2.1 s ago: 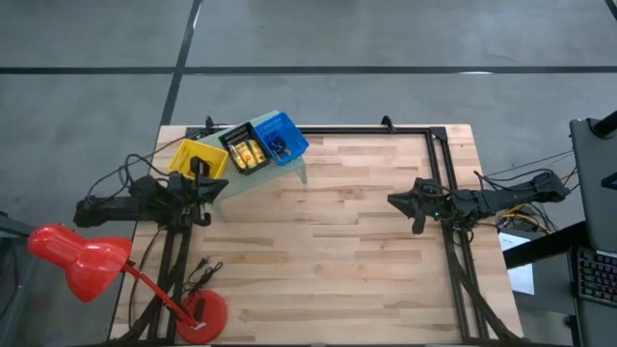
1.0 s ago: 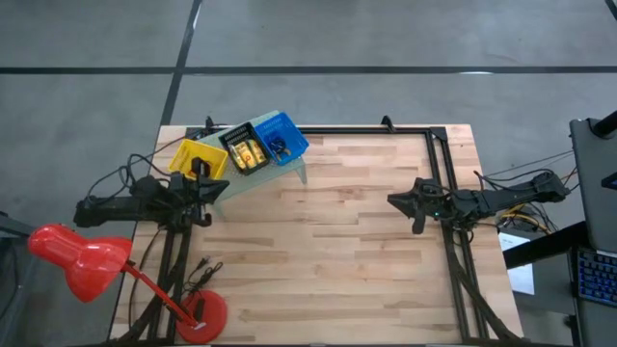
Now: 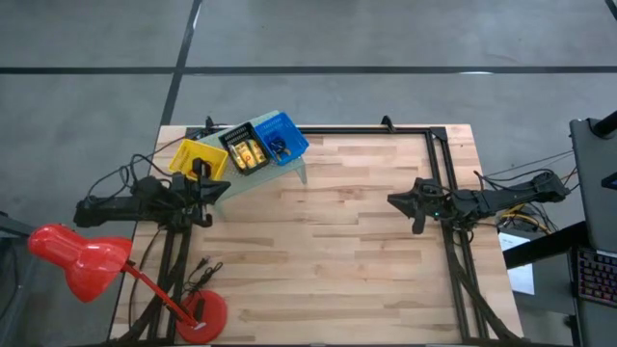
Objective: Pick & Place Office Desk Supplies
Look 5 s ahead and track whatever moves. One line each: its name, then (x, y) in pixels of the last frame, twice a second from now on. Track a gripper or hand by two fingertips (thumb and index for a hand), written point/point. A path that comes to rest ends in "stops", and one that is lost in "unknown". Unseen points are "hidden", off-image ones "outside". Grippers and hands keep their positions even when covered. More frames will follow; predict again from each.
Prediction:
robot's left gripper: (231, 184)/(231, 185) (231, 188)/(231, 188) (233, 191)/(232, 191) (233, 191)/(233, 191) (233, 191)/(233, 191) (233, 191)/(233, 191) (233, 191)/(233, 191) (233, 191)/(233, 192) (230, 197)/(230, 198) (212, 230)/(212, 230) (179, 263)/(178, 263)

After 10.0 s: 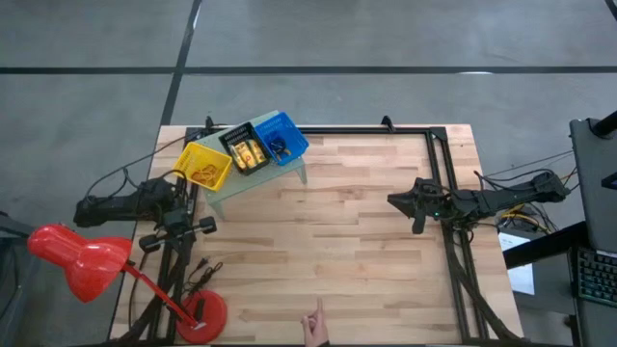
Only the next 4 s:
human hand: (306, 317)/(319, 299) (310, 314)/(324, 297) (321, 314)/(334, 297) (316, 326)/(330, 307) outside outside outside outside outside

